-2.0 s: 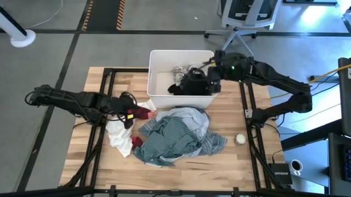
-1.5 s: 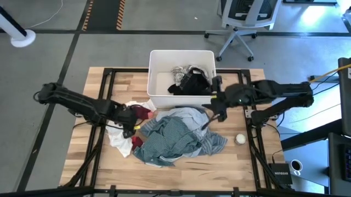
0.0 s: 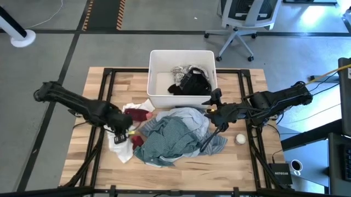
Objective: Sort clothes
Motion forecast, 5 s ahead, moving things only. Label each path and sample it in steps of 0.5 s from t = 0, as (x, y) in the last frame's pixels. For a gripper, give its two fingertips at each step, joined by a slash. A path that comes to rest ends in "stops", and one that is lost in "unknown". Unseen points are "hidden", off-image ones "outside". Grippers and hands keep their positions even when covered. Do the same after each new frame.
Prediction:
white cloth: (121, 140) (138, 128) (155, 119) (163, 123) (162, 123) (167, 117) (177, 102) (190, 77) (192, 73) (194, 79) (195, 79)
robot's left gripper: (125, 133)/(125, 133) (136, 119)/(136, 119) (147, 111)/(147, 112) (158, 113)/(158, 113) (160, 114)/(160, 115) (160, 115)/(160, 115) (158, 105)/(158, 110) (149, 97)/(150, 104) (146, 96)/(148, 104) (133, 103)/(137, 110) (125, 116)/(129, 121)
robot's right gripper: (205, 116)/(202, 105) (199, 117)/(197, 106) (183, 121)/(182, 109) (167, 119)/(165, 103) (160, 125)/(157, 110) (159, 116)/(159, 115) (176, 97)/(176, 96) (192, 64)/(192, 62) (194, 64)/(196, 55) (204, 69)/(208, 58) (205, 84)/(206, 73)

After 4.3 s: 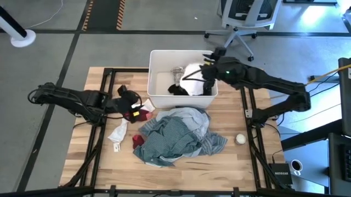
white sock: (139, 108) (139, 108) (139, 108) (139, 108) (136, 115) (136, 122) (147, 119) (158, 124) (164, 118) (169, 109) (177, 94)
white sock with tag: (118, 133) (118, 133) (118, 133) (119, 135) (121, 137) (126, 132) (130, 128) stops
dark red sock: (138, 115) (138, 115) (138, 115) (139, 115) (139, 119) (138, 122) hidden (135, 120) stops
robot's left gripper: (140, 98)/(143, 105) (129, 113)/(133, 119) (122, 120)/(126, 126) (125, 122)/(128, 127) (127, 131)/(127, 131) (132, 122)/(132, 122) (144, 115)/(144, 115) (155, 122)/(155, 122) (163, 123)/(163, 124) (163, 113)/(163, 116) (151, 99)/(152, 107)
robot's right gripper: (200, 65)/(203, 55) (206, 81)/(207, 70) (205, 84)/(206, 73) (205, 85)/(206, 74) (203, 91)/(203, 80) (201, 102)/(199, 91) (184, 119)/(181, 109) (166, 124)/(163, 114) (163, 127)/(161, 121) (164, 117)/(163, 115) (180, 84)/(180, 83)

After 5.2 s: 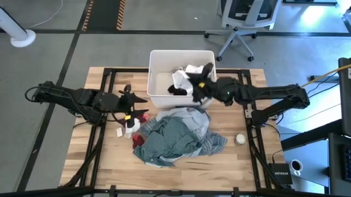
white sock: (183, 81) (189, 74) stops
white sock with tag: (131, 127) (131, 127) (131, 127) (132, 127) (133, 124) (136, 124) (142, 122) (150, 117) (157, 114) (161, 114) (164, 106)
dark red sock: (135, 120) (135, 120) (135, 120) (135, 119) (136, 117) (138, 115) (139, 117) (142, 119) (143, 121) stops
robot's left gripper: (148, 101)/(149, 109) (138, 107)/(140, 113) (129, 120)/(132, 124) (125, 128)/(127, 133) (130, 132)/(132, 137) (136, 125)/(137, 128) (137, 122)/(137, 122) (148, 114)/(148, 114) (155, 110)/(155, 111) (161, 110)/(161, 111) (158, 105)/(160, 110)
robot's right gripper: (185, 75)/(186, 74) (191, 70)/(192, 65) (198, 75)/(200, 65) (201, 79)/(201, 69) (200, 81)/(200, 70) (200, 81)/(200, 70) (192, 88)/(191, 77) (180, 107)/(179, 96) (164, 116)/(162, 106) (160, 117)/(159, 109) (163, 105)/(163, 104)

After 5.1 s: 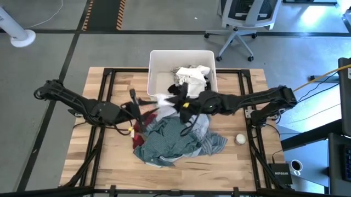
white sock with tag: (164, 105) (172, 93) (179, 83) (180, 77) (166, 83) stops
robot's left gripper: (157, 102)/(159, 107) (150, 98)/(152, 106) (149, 99)/(152, 106) (148, 98)/(150, 105) (139, 110)/(142, 116) (137, 120)/(139, 125) (137, 125)/(138, 130) (132, 122)/(134, 126) (137, 122)/(139, 126) (139, 117)/(141, 121) (138, 114)/(140, 118)
robot's right gripper: (164, 101)/(164, 101) (182, 60)/(182, 60) (186, 62)/(186, 58) (193, 72)/(194, 60) (191, 93)/(189, 82) (191, 96)/(189, 85) stops

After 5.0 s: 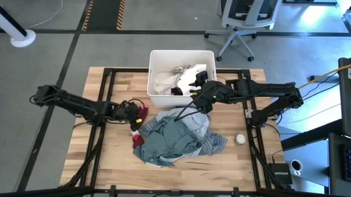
dark red sock: (141, 115) (141, 115) (142, 114) (141, 111) (141, 91) (150, 85) (156, 92) (166, 84) (177, 77) (187, 70) (187, 72)
robot's left gripper: (138, 114)/(140, 118) (139, 110)/(141, 114) (141, 111)/(143, 114) (139, 109)/(139, 109) (139, 89)/(139, 89) (144, 83)/(144, 83) (151, 89)/(151, 89) (153, 89)/(153, 90) (148, 84)/(150, 89) stops
robot's right gripper: (191, 96)/(189, 85) (191, 96)/(189, 85) (191, 96)/(189, 85) (191, 97)/(189, 86) (181, 99)/(179, 88) (162, 102)/(161, 90) (156, 98)/(157, 85) (156, 92)/(156, 91) (173, 70)/(173, 69) (190, 64)/(191, 62) (191, 67)/(193, 58)

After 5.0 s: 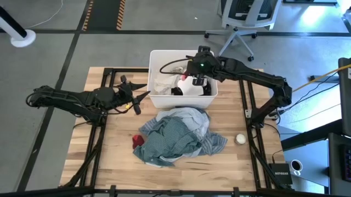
dark red sock: (187, 72) (190, 74) (195, 79) (189, 79) stops
dark red sock: (138, 142) (138, 142) (138, 142) (138, 142) (138, 142) (138, 142) (138, 142) (139, 141) (141, 123) (154, 106) (162, 99)
robot's left gripper: (147, 85)/(150, 91) (149, 91)/(151, 97) (149, 94)/(151, 100) (148, 95)/(150, 101) (139, 116)/(140, 121) (139, 133)/(139, 138) (138, 136)/(138, 141) (138, 137)/(138, 138) (137, 119)/(137, 119) (147, 99)/(147, 99) (158, 96)/(158, 96)
robot's right gripper: (191, 67)/(193, 58) (194, 71)/(196, 60) (198, 76)/(200, 65) (196, 73)/(198, 62) (202, 76)/(203, 65) (200, 79)/(201, 68) (200, 79)/(201, 67) (200, 79)/(201, 67) (197, 80)/(197, 68) (177, 94)/(175, 82) (168, 103)/(166, 91)

